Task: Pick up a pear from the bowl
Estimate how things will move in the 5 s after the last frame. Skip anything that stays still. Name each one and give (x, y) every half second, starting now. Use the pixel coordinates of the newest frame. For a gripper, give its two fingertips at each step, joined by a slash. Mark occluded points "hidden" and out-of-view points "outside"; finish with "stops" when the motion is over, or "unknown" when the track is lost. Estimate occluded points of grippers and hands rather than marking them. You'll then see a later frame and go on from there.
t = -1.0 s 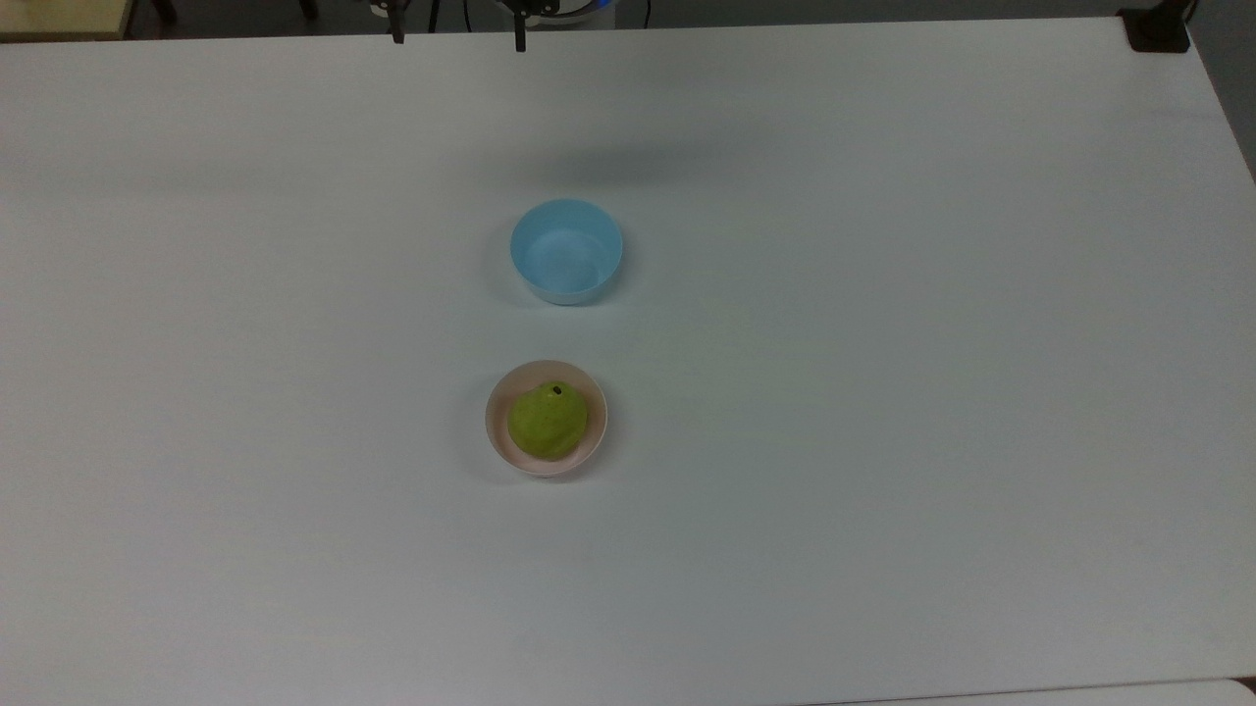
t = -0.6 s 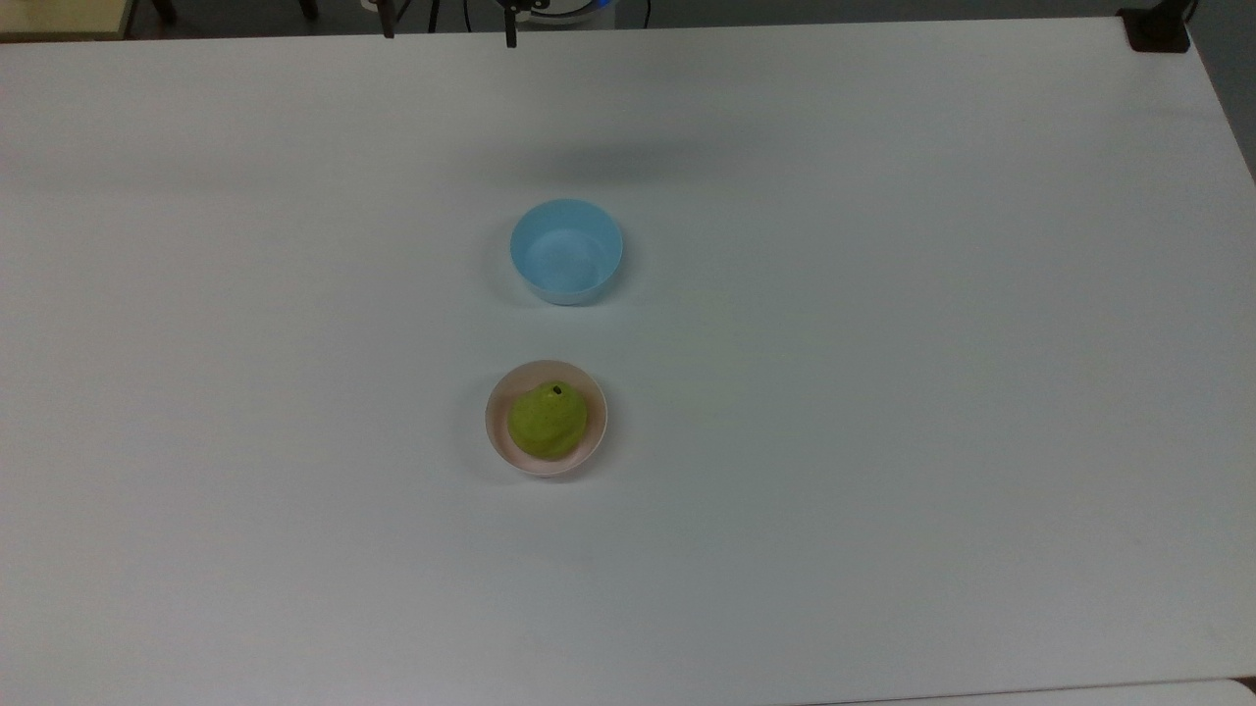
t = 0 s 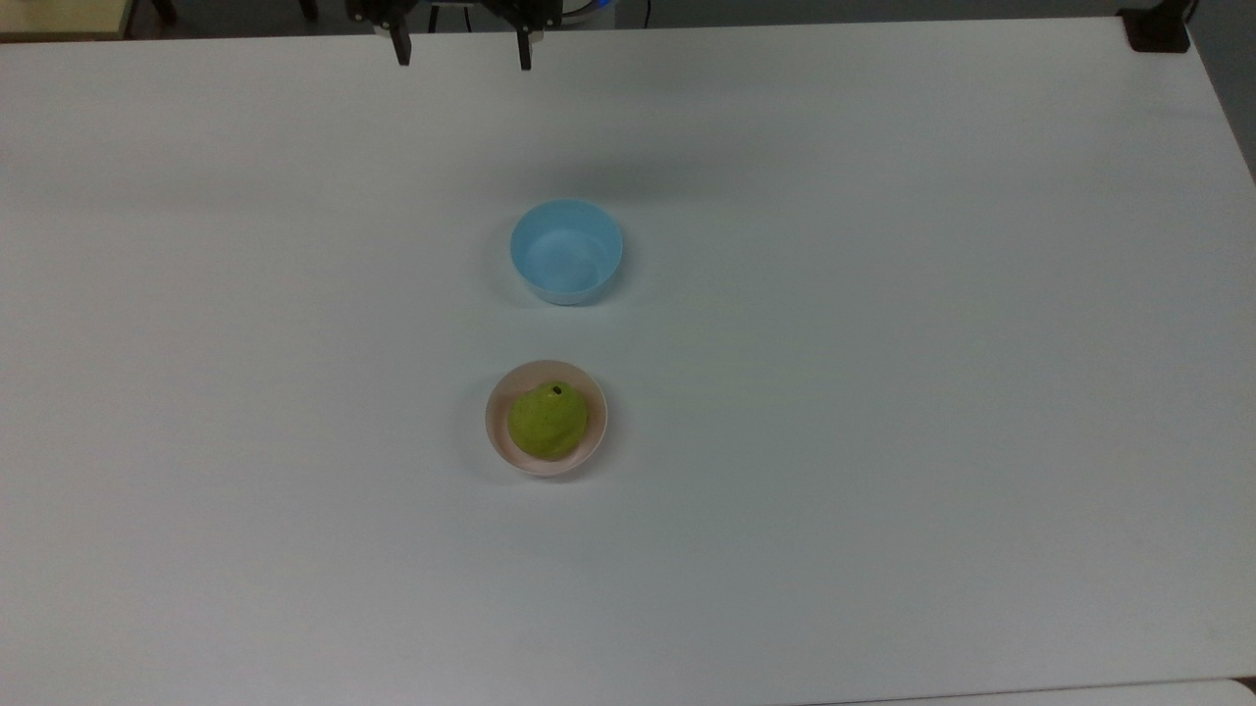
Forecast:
green pear: (547, 420) (547, 420) (547, 420) (547, 420) (547, 420) (547, 420) (545, 421) (542, 420) (535, 413) (520, 400) (418, 396)
gripper: (410, 61)/(518, 65) (401, 141)/(509, 145) (436, 252)/(539, 252) (476, 325)/(574, 322) (493, 379)/(583, 375) (505, 403)/(588, 397) (510, 419)/(580, 414) (510, 420)/(576, 415) (502, 411)/(570, 407) (488, 394)/(559, 391) (382, 388)/(453, 392)

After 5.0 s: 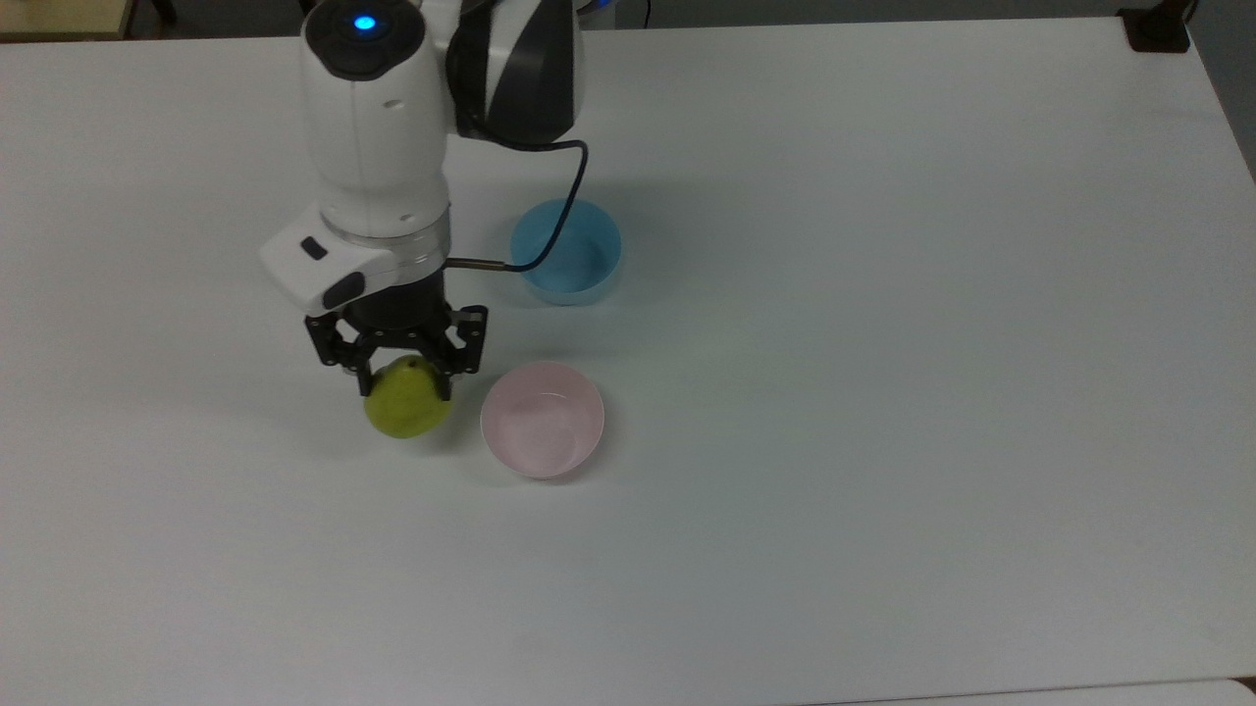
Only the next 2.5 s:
green pear: (406, 396) (359, 431) (346, 445) stops
gripper: (372, 389)/(443, 393) (321, 427)/(389, 434) (295, 424)/(388, 435) (304, 376)/(406, 385) (397, 231)/(504, 244) (446, 84)/(556, 97)

